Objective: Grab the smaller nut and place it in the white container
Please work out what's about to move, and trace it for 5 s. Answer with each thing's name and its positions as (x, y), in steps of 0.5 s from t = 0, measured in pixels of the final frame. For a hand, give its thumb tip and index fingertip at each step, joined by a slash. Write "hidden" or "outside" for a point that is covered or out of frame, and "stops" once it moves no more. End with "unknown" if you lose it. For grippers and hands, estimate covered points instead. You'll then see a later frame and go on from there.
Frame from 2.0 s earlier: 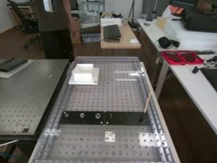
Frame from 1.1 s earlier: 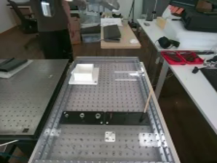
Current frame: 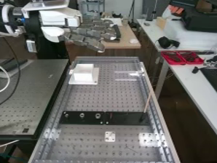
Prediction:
five-fingered robot hand: (103, 50)/(115, 37) (88, 69)/(103, 57) (79, 83)/(90, 70) (78, 92)/(89, 80) (77, 105)/(86, 93) (79, 107)/(87, 96) (82, 115)/(89, 104) (83, 118)/(91, 106) (84, 118)/(91, 106) (83, 123)/(91, 110) (84, 124)/(92, 113)
gloved human hand: outside outside (41, 6)/(46, 4) (41, 12)/(46, 10) (41, 18)/(46, 16) (41, 21)/(47, 19) (42, 24)/(49, 22) (43, 24)/(49, 22) (43, 26)/(49, 24) (43, 29)/(49, 27) (43, 30)/(49, 28)
bare human hand: outside outside outside (39, 38)/(42, 40) (32, 47)/(38, 50) (30, 47)/(35, 49) (30, 47)/(35, 49) (31, 48)/(36, 50) (32, 48)/(38, 50) stops

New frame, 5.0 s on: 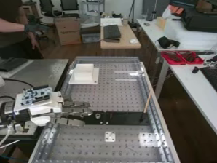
five-fingered robot hand: (84, 124)/(92, 113) (83, 126)/(91, 114) (84, 126)/(92, 114) (85, 126)/(93, 114) (86, 126)/(93, 114) (86, 126)/(93, 114) (85, 127)/(92, 115) (86, 127)/(93, 115) (87, 127)/(94, 115) stops
gloved human hand: (43, 30)/(49, 28) (43, 31)/(50, 29) (44, 33)/(51, 30) (45, 33)/(51, 31) (45, 33)/(52, 31) stops

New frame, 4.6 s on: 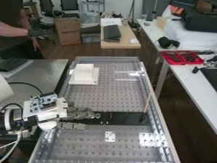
robot's hand: (67, 125) (66, 125) (66, 125) (66, 126) (66, 125) (65, 124) (65, 125) (66, 124) (66, 124) (66, 124) (67, 120)

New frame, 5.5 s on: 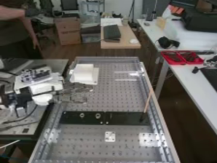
small silver nut: hidden (59, 69) (65, 60) (68, 57) (70, 58) (73, 63) (74, 65) hidden hidden hidden hidden
five-fingered robot hand: (86, 101)/(93, 89) (84, 61)/(91, 53) (89, 55)/(95, 47) (89, 54)/(96, 47) (91, 55)/(97, 49) (94, 59)/(100, 53) (96, 60)/(102, 55) (100, 66)/(105, 60) (99, 69)/(104, 64) (106, 49)/(113, 41) (113, 41)/(123, 31)
gloved human hand: (41, 14)/(47, 11) outside outside outside (51, 9)/(56, 7) (56, 13)/(62, 12) (58, 15)/(64, 13) (59, 16)/(66, 15) (56, 9)/(62, 8) outside outside
bare human hand: (34, 49)/(40, 50) outside outside outside outside (40, 38)/(44, 39) (42, 40)/(47, 41) outside (48, 39)/(53, 41) outside outside

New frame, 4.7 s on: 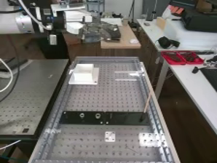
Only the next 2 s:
five-fingered robot hand: (110, 39)/(118, 29) (115, 43)/(127, 32) (120, 47)/(137, 35) (125, 46)/(144, 33) (126, 45)/(144, 31)

